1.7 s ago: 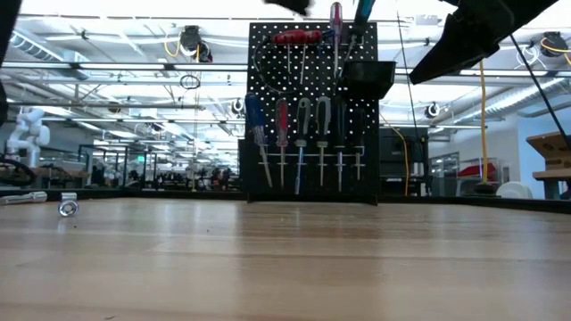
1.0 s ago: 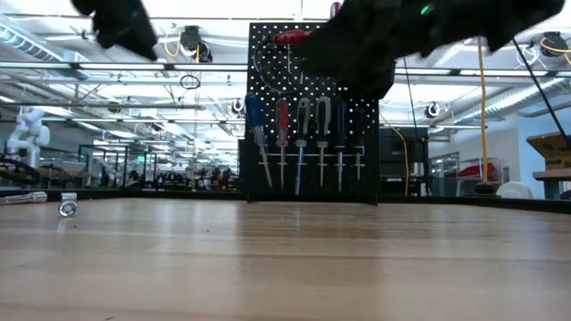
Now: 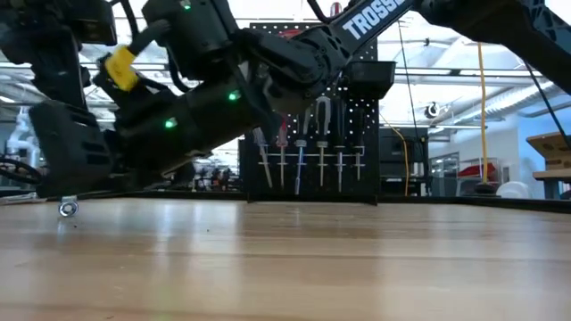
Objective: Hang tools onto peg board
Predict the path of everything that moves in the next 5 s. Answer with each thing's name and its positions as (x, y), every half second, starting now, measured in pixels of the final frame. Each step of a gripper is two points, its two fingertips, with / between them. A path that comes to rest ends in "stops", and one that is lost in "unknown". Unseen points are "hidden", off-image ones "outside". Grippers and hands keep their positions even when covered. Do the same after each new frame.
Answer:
large chrome socket: (68, 208) hidden (44, 208) (118, 174) (237, 81) (247, 39) (249, 44) (250, 50) (252, 56) (253, 62) hidden
robot's left gripper: (91, 121)/(83, 108) (103, 115)/(97, 102) (106, 113)/(100, 99) (113, 98)/(101, 82) (153, 92)/(146, 59) (212, 68)/(211, 35) (260, 52)/(259, 16) (263, 59)/(263, 28) (262, 59)/(262, 42) (261, 59)/(262, 48) (271, 57)/(272, 46)
robot's right gripper: (46, 188)/(79, 188) (57, 211)/(90, 208) (60, 216)/(66, 214) (115, 182)/(118, 180) (238, 91)/(240, 91) (252, 41)/(254, 43) (253, 47)/(254, 48) (256, 56)/(257, 57) (256, 58)/(258, 59) (257, 63)/(264, 65) (329, 63)/(331, 66)

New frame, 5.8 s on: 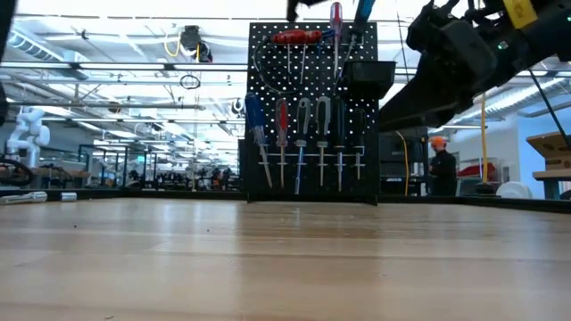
robot's left gripper: outside (370, 44)/(375, 42) (363, 50)/(373, 45) (276, 12)/(277, 4) (106, 36)/(94, 22) outside outside outside outside (87, 126)/(79, 124) outside
robot's right gripper: (376, 120)/(377, 130) (381, 127)/(379, 134) (381, 127)/(380, 135) (381, 127)/(380, 136) (379, 128)/(379, 136) (378, 127)/(379, 136) (378, 127)/(379, 136) (371, 148)/(374, 153) (366, 146)/(369, 151) (361, 137)/(365, 144) (355, 125)/(360, 135)

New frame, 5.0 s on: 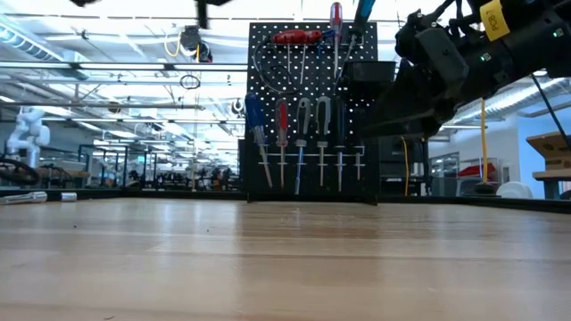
robot's left gripper: outside (349, 4)/outside (365, 41)/(369, 38) (361, 45)/(373, 38) (319, 22)/(327, 16) (163, 53)/(170, 50) (85, 132)/(92, 135) (73, 161)/(83, 166) (63, 179)/(78, 185) (70, 183)/(86, 191) (72, 196)/(89, 201)
robot's right gripper: (355, 125)/(360, 135) (354, 122)/(359, 133) (357, 128)/(361, 137) (360, 134)/(364, 142) stops

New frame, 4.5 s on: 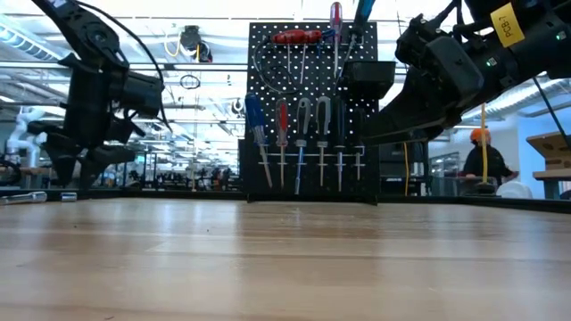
small chrome socket: (69, 196) (77, 197) (79, 197) (80, 197) (141, 160) (241, 58) hidden hidden hidden hidden hidden
robot's left gripper: (70, 183)/(86, 191) (72, 196)/(89, 201) (75, 202)/(90, 208) (83, 206)/(87, 207) (123, 179)/(127, 178) (251, 39)/(252, 33) outside (362, 25)/(366, 22) (357, 48)/(364, 45) (353, 34)/(365, 27) (284, 43)/(288, 39)

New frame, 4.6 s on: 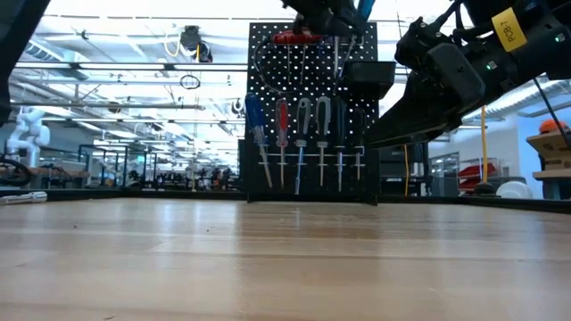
chrome socket extension bar: (20, 198) (20, 198) (20, 198) (20, 198) (20, 198) (20, 198) (20, 199) (20, 199) (31, 200) stops
robot's left gripper: (351, 28)/(362, 22) (243, 53)/(243, 48) (116, 84)/(127, 85) (75, 155)/(90, 162) (62, 184)/(76, 190) (41, 184)/(54, 193) (33, 199)/(44, 207) (35, 201)/(44, 208) (61, 203)/(71, 204) (67, 203)/(74, 204) (73, 198)/(80, 199)
robot's right gripper: (364, 140)/(365, 146) (363, 140)/(365, 147) (364, 141)/(366, 148) (362, 142)/(364, 149) (362, 146)/(364, 152) (362, 150)/(364, 155) (363, 156)/(365, 160) stops

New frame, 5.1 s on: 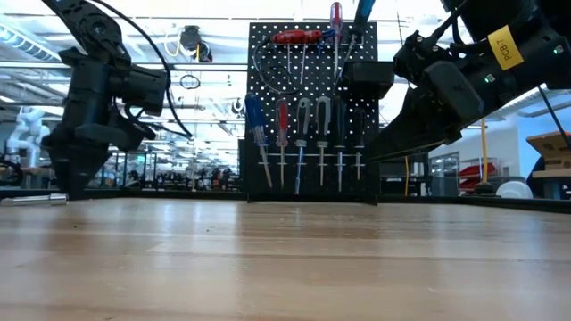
chrome socket extension bar: (34, 200) (30, 200) (28, 201) (60, 190) (200, 94) (307, 32) (355, 28) hidden hidden hidden hidden
robot's left gripper: (70, 196)/(77, 197) (48, 196)/(51, 197) (45, 209)/(45, 211) (62, 204)/(62, 205) (220, 119)/(221, 115) (327, 8)/(330, 4) (360, 0)/outside (366, 20)/(370, 17) (357, 31)/(369, 24) outside outside
robot's right gripper: (363, 155)/(365, 160) (363, 156)/(365, 160) (363, 155)/(365, 159) (362, 155)/(364, 159) (363, 155)/(365, 159) (362, 154)/(364, 159) (362, 154)/(364, 159) (362, 155)/(364, 159) (362, 155)/(364, 159) (363, 156)/(365, 160) (362, 53)/(361, 75)

